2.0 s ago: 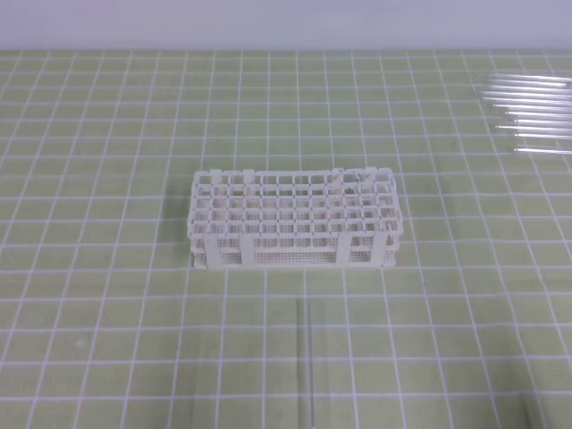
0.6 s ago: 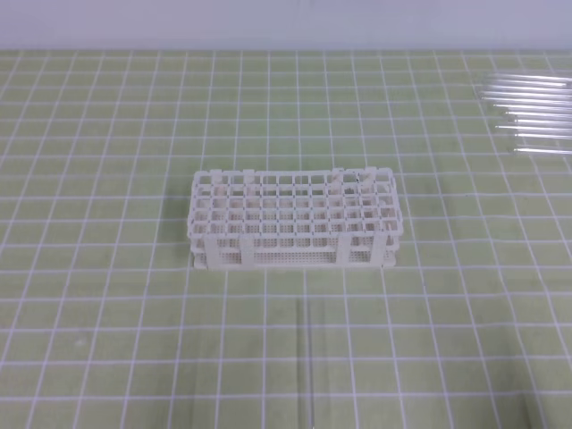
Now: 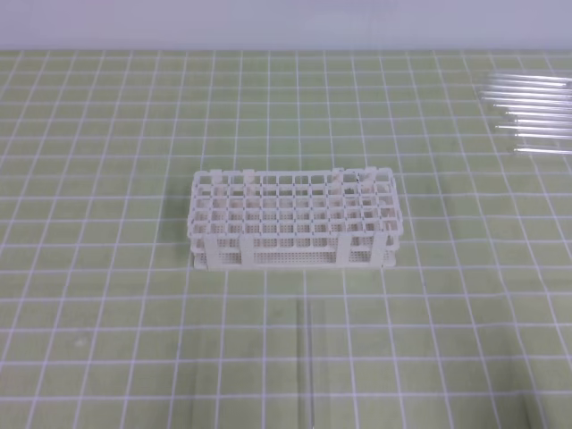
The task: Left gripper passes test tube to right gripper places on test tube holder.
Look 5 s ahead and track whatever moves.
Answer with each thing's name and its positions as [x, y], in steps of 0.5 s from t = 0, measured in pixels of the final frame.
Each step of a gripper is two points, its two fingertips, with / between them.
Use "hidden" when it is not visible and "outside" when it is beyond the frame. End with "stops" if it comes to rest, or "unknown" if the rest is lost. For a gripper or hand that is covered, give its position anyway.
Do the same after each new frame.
left gripper: outside outside outside outside outside outside outside outside outside [31, 372]/[49, 376] [235, 381]/[250, 386]

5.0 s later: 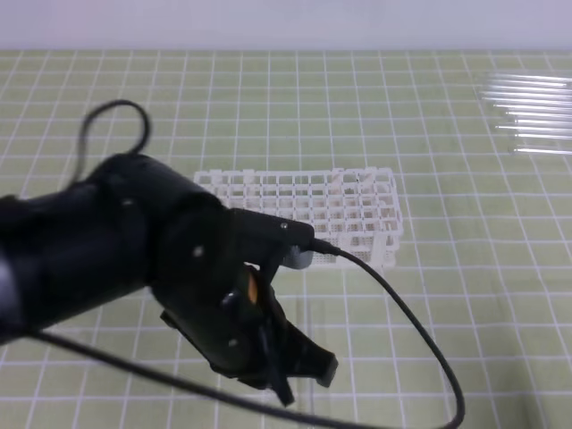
clear glass test tube: [305, 365] [305, 365] [305, 365] [305, 365] [305, 365] [303, 365] [303, 357] [305, 352] [307, 360] [306, 366] [308, 356]
left gripper: [249, 382]/[265, 387] [294, 402]/[320, 408] [283, 416]/[325, 424] [287, 416]/[328, 425] [282, 420]/[324, 426] [283, 422]/[311, 425] [286, 411]/[308, 415] [285, 403]/[309, 408] [285, 413]/[314, 422] [280, 424]/[310, 427] [285, 414]/[304, 419]

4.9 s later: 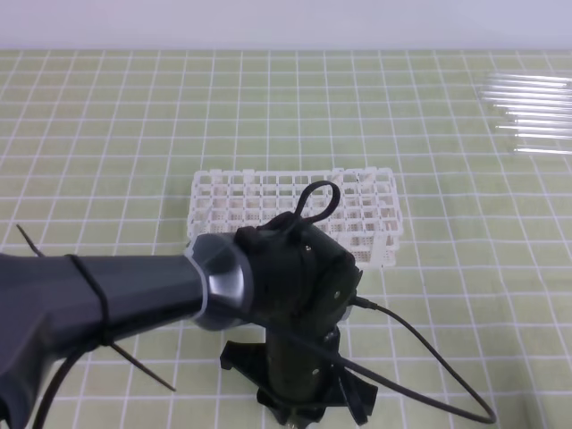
clear glass test tube: [305, 366] [323, 316] [305, 324] [317, 350] [329, 329] [337, 298] [336, 297] [334, 294] [335, 290] [339, 288] [342, 280]
left gripper: [282, 424]/[302, 427] [296, 377]/[314, 384] [261, 379]/[277, 392] [278, 375]/[292, 398] [295, 357]/[309, 381] [308, 337]/[323, 359] [306, 337]/[321, 359] [306, 337]/[321, 358] [309, 336]/[325, 357] [315, 334]/[330, 355] [321, 330]/[337, 350]
right gripper: outside outside outside outside outside outside outside [551, 354]/[568, 333] [507, 303]/[524, 275] [453, 245]/[470, 201] [402, 255]/[417, 194]

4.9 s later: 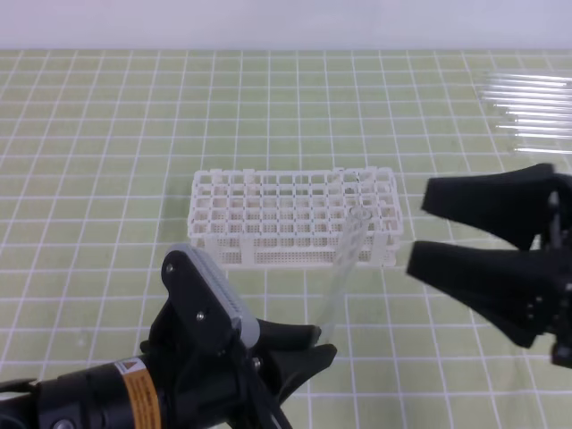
clear glass test tube: [341, 281] [347, 278] [351, 277] [367, 285] [371, 271] [373, 266] [374, 265] [375, 265] [377, 263] [379, 258] [381, 252]
left gripper: [320, 331]/[336, 350] [327, 329]/[343, 349] [332, 329]/[348, 349] [351, 337]/[366, 357] [361, 324]/[377, 344] [363, 321]/[379, 340] [332, 301]/[356, 327] [292, 276]/[326, 310] [260, 256]/[302, 296] outside outside
right gripper: [411, 258]/[425, 196] [366, 242]/[381, 187] [351, 235]/[365, 187] [344, 243]/[355, 199] [341, 240]/[354, 199] [346, 224]/[355, 199] [348, 218]/[356, 197] [349, 215]/[357, 194] [350, 211]/[358, 190] [351, 207]/[360, 187] [353, 203]/[361, 183]

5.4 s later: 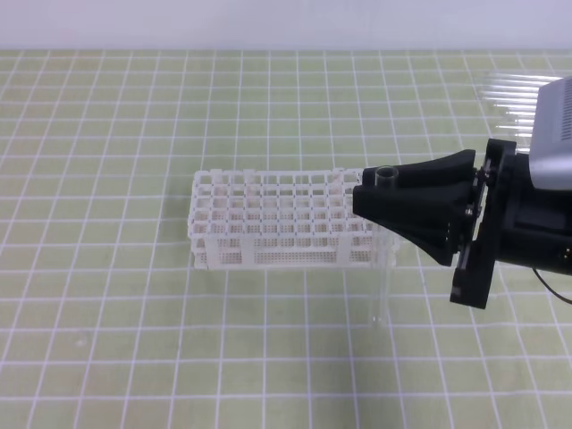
clear glass test tube: [382, 248] [387, 237] [364, 217] [316, 178] [282, 139] [181, 147] [190, 165] [191, 172] hidden hidden hidden
right gripper: [354, 199]/[363, 180] [357, 192]/[367, 172] [326, 173]/[340, 153] [287, 120]/[306, 107] [227, 75]/[250, 67] [151, 96]/[172, 85] [163, 115]/[183, 104] [164, 121]/[185, 110] [172, 132]/[193, 121] [173, 136]/[193, 125] [173, 139]/[193, 129]

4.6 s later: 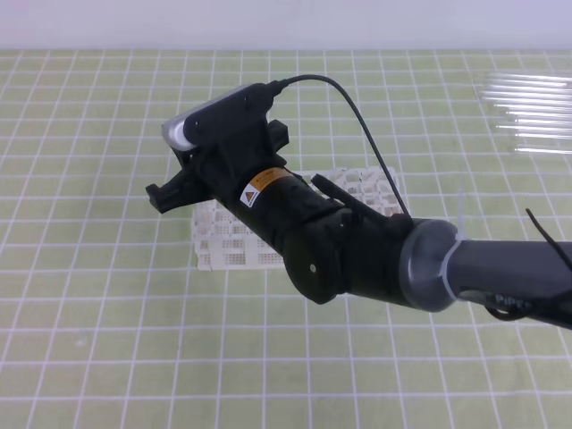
right gripper: [173, 136]/[193, 125] [173, 140]/[193, 130] [174, 145]/[194, 134] [169, 145]/[199, 131] [163, 147]/[206, 127] [172, 146]/[197, 133] [181, 152]/[203, 140] [186, 156]/[207, 146] [188, 160]/[208, 149] [191, 148]/[210, 137] [193, 108]/[209, 97]

